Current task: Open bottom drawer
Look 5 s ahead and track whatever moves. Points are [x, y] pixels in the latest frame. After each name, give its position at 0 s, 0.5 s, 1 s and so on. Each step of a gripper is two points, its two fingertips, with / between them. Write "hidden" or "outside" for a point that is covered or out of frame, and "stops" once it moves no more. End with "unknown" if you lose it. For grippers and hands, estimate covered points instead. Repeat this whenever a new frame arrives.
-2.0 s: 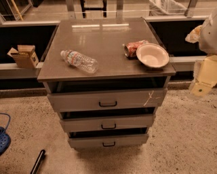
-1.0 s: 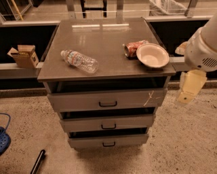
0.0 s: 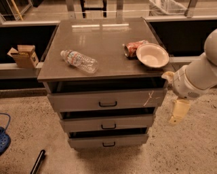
robot gripper with yellow fingers: [162, 76]/[171, 123] [153, 90]/[161, 133] [146, 102]/[155, 142] [141, 111]/[150, 149] [138, 117]/[145, 154] [134, 127]/[138, 162] [132, 128]/[135, 163] [130, 128]/[131, 162] [130, 124]/[126, 157] [131, 125]/[127, 157] [133, 129]/[131, 159]

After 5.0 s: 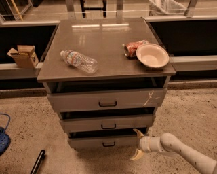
robot gripper with yellow fingers: [133, 129]/[131, 159] [137, 134]/[136, 162] [136, 133]/[136, 160] [134, 130]/[134, 157] [132, 129]/[134, 156] [131, 132]/[132, 153] [130, 135]/[132, 150] [130, 135]/[132, 156] [129, 131]/[132, 159] [125, 133]/[129, 160] [123, 137]/[126, 158]

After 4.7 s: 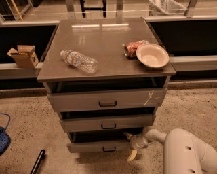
grey bottom drawer with black handle: [108, 142] [108, 143] [108, 146] [109, 148] [109, 149] [109, 149] [109, 150] [109, 151] [109, 152] [109, 154] [109, 156]
robot gripper with yellow fingers: [124, 133]/[128, 161] [123, 139]/[126, 156] [123, 145]/[124, 157] [123, 150]/[124, 162] [122, 151]/[126, 167] [122, 144]/[129, 172] [122, 148]/[129, 173] [121, 156]/[129, 173] [121, 161]/[130, 173] [122, 164]/[130, 173] [123, 168]/[130, 173]

